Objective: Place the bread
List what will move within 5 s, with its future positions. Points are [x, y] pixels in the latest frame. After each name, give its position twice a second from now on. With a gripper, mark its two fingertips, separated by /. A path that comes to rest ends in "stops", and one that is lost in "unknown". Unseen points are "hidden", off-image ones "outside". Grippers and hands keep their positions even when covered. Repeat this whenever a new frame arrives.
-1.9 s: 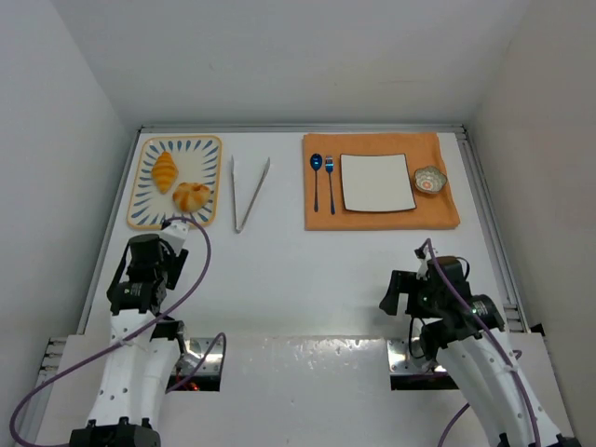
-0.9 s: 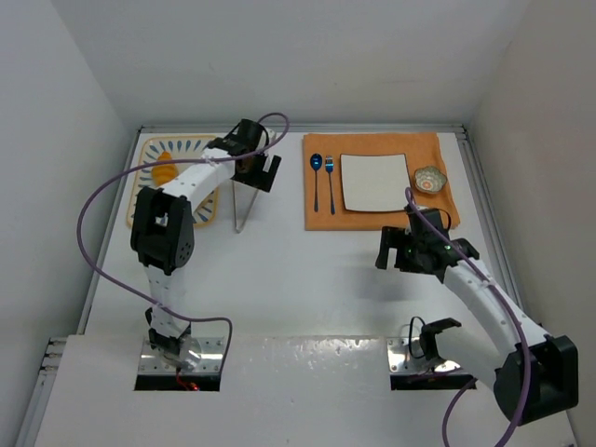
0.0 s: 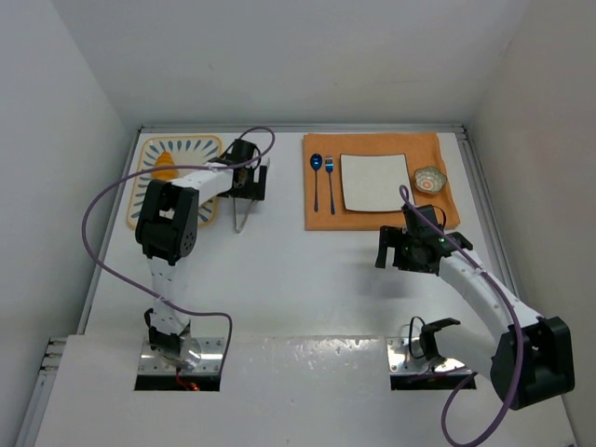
metal tongs: [247, 193] [244, 193] [242, 169] [238, 153] [232, 152] [170, 162] [146, 169] [148, 173] [153, 180] [152, 187] [152, 185]
robot's left gripper: [228, 194]/[256, 197] [237, 195]/[252, 196] [237, 166]/[251, 170] [226, 159]/[241, 164] [222, 151]/[238, 155] [144, 163]/[163, 162] [136, 174]/[154, 170] [136, 180]/[155, 177] [136, 183]/[156, 180] [149, 194]/[157, 191] [150, 186]/[151, 186]

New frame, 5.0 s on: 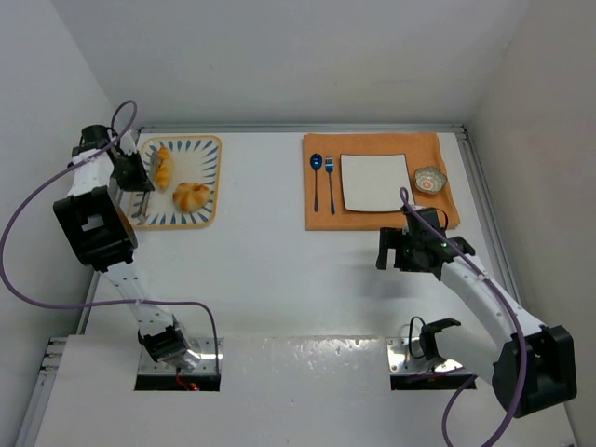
metal tongs: [148, 186] [247, 151] [323, 163] [340, 178] [339, 167] [263, 147] [183, 166] [164, 194] [164, 201] [165, 209] [166, 213]
striped croissant: [162, 168] [275, 131] [355, 146] [366, 168] stops
robot's left gripper: [150, 188]/[151, 188] [217, 132]/[220, 133] [332, 169]/[334, 171] [333, 177]/[340, 184] [333, 168]/[344, 178] [269, 121]/[283, 127] [163, 174]/[180, 172] [157, 202]/[172, 197] [153, 205]/[169, 200] [159, 214]/[171, 209] [167, 216]/[172, 214]
robot's right gripper: [378, 264]/[409, 266] [392, 260]/[424, 268] [399, 265]/[431, 272] [399, 266]/[432, 273] [398, 264]/[430, 272] [394, 269]/[426, 276] [388, 273]/[419, 279] stops

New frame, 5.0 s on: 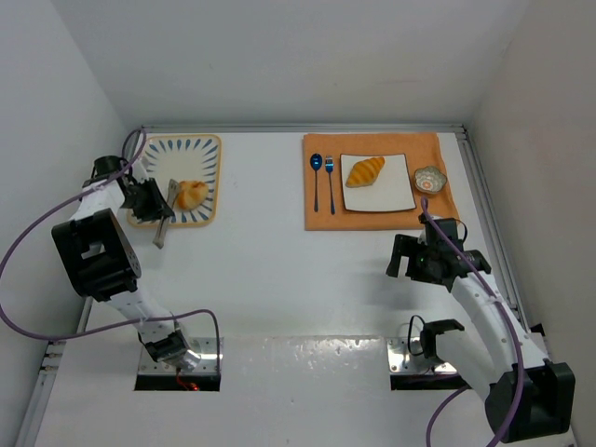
metal tongs: [166, 213] [159, 188] [239, 152] [336, 181] [356, 188] [363, 177] [324, 134] [265, 168] [257, 193] [258, 199] [258, 199]
round bread roll: [191, 195] [184, 167] [277, 135] [373, 177] [388, 187] stops
robot's left gripper: [167, 215]/[171, 213] [158, 189]/[163, 188] [242, 150]/[246, 151] [351, 186]/[354, 189] [352, 187]/[358, 192] [355, 178]/[365, 186] [321, 134]/[333, 140] [244, 167]/[259, 169] [239, 193]/[262, 195] [236, 178]/[264, 184] [183, 231]/[209, 249]
robot's right gripper: [388, 271]/[419, 277] [389, 270]/[419, 277] [395, 281]/[426, 291] [402, 281]/[434, 291] [408, 285]/[441, 294] [406, 286]/[438, 294] [402, 282]/[434, 291] [403, 280]/[434, 292] [402, 280]/[433, 293] [400, 287]/[431, 299] [396, 290]/[427, 300]

